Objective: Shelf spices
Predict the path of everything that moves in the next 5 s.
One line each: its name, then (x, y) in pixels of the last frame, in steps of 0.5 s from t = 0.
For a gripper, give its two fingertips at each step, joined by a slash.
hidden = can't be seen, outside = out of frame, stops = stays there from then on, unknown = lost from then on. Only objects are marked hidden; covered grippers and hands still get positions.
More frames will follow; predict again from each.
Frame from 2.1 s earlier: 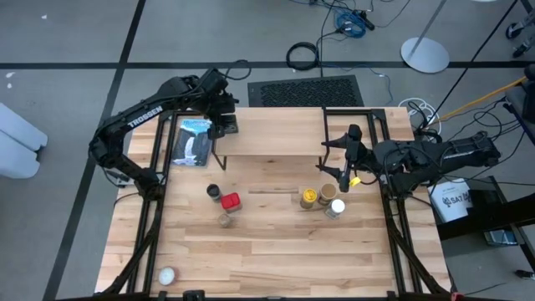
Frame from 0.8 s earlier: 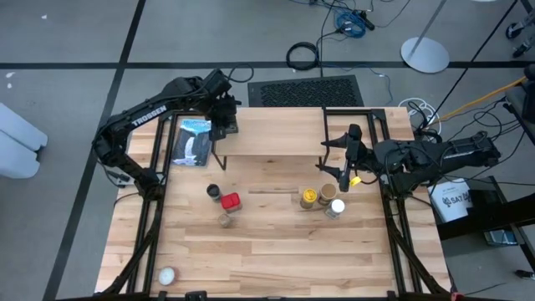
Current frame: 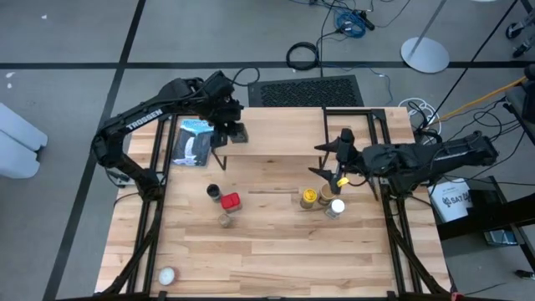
green spice tin with black lid: (239, 134) (253, 155) (261, 162) (268, 165) (272, 167) (272, 166) (272, 166) (272, 164) (284, 168) (311, 183) (327, 198)
robot's left gripper: (236, 127)/(236, 135) (250, 146)/(247, 156) (258, 153)/(256, 163) (262, 153)/(260, 163) (267, 158)/(265, 168) (267, 157)/(265, 167) (267, 159)/(265, 169) (270, 153)/(265, 171) (246, 126)/(243, 149) (231, 149)/(226, 170) (236, 174)/(232, 192)
robot's right gripper: (309, 167)/(315, 148) (287, 177)/(292, 155) (267, 176)/(273, 154) (264, 175)/(270, 153) (266, 172)/(271, 156) (267, 167)/(270, 158) (267, 167)/(270, 158) (269, 167)/(272, 159) (281, 170)/(283, 162) (317, 188)/(316, 178) (328, 203)/(327, 194)

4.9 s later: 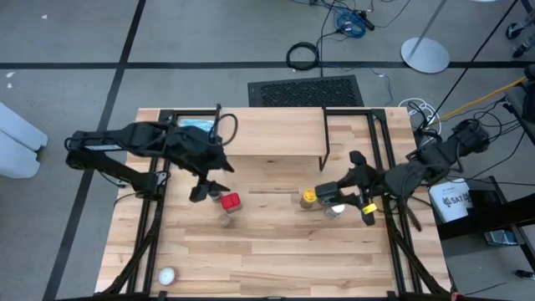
green spice tin with black lid: (328, 194) (323, 213) (321, 227) (318, 234) (316, 239) stops
robot's left gripper: (234, 171)/(230, 190) (239, 177)/(234, 196) (241, 179)/(236, 199) (240, 185)/(236, 205) (251, 198)/(247, 219) (263, 207)/(261, 227) (293, 224)/(292, 243) (306, 225)/(306, 243) stops
robot's right gripper: (330, 199)/(329, 189) (323, 217)/(323, 208) (322, 231)/(322, 223) (316, 240)/(316, 232) (317, 244)/(318, 236) (318, 242)/(319, 234) (318, 242)/(319, 234) (318, 242)/(318, 234) (316, 241)/(316, 233) stops

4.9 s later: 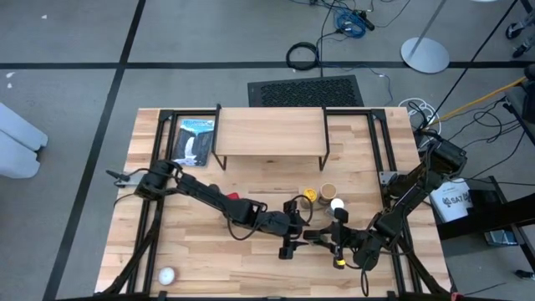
green spice tin with black lid: (313, 237) (312, 236) (312, 236) (313, 237) (315, 238) (316, 239) (313, 230) (309, 222) (306, 214) stops
robot's left gripper: (309, 227)/(308, 244) (310, 228)/(310, 243) (311, 229)/(310, 242) (311, 229)/(310, 241) (311, 231)/(310, 240) (311, 234)/(310, 243) (306, 228)/(305, 238) (304, 211)/(304, 220) (302, 207)/(302, 216) (300, 210)/(299, 219) (300, 211)/(299, 220)
robot's right gripper: (314, 241)/(315, 233) (313, 240)/(314, 232) (313, 240)/(314, 232) (313, 240)/(314, 232) (313, 240)/(314, 232) (314, 248)/(316, 229) (326, 244)/(326, 226) (328, 229)/(329, 210) (325, 227)/(325, 207) stops

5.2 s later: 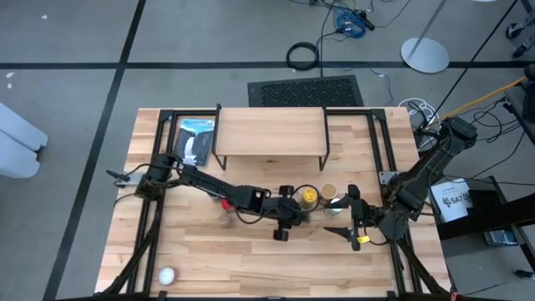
robot's left gripper: (300, 212)/(299, 221) (302, 209)/(301, 221) (303, 207)/(303, 219) (303, 205)/(302, 219) (294, 199)/(294, 213) (282, 195)/(282, 208) (265, 182)/(267, 195) (243, 168)/(247, 179) (229, 176)/(232, 181) (224, 179)/(227, 185) (228, 180)/(230, 185)
robot's right gripper: (325, 227)/(325, 207) (325, 227)/(325, 207) (325, 227)/(325, 207) (325, 227)/(325, 207) (325, 227)/(325, 208) (322, 219)/(323, 207) (327, 209)/(327, 208) (337, 202)/(337, 202) (342, 199)/(342, 199) (343, 195)/(343, 195) (346, 186)/(346, 186)

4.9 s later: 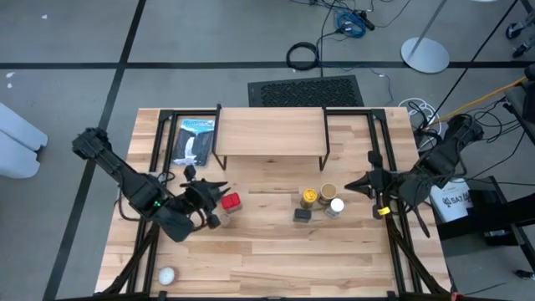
robot's left gripper: (228, 182)/(231, 188) (245, 183)/(246, 189) (261, 180)/(262, 186) (252, 191)/(253, 197) (236, 211)/(237, 216) (230, 224)/(231, 228) (222, 225)/(225, 232) (222, 218)/(228, 228) (219, 215)/(225, 228) stops

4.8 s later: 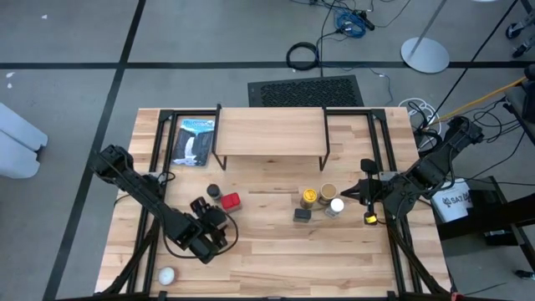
small clear spice jar: (225, 221) (225, 221) (225, 221) (225, 221) (225, 221) (225, 221) (227, 223) (234, 202) (241, 176) (247, 152) (243, 137)
robot's left gripper: (220, 211)/(227, 225) (222, 212)/(229, 225) (225, 212)/(232, 226) (224, 214)/(231, 228) (224, 215)/(230, 227) (224, 218)/(229, 228) (229, 224)/(232, 234) (238, 224)/(240, 236) (252, 192)/(253, 205) (248, 142)/(248, 154) (247, 131)/(244, 142)

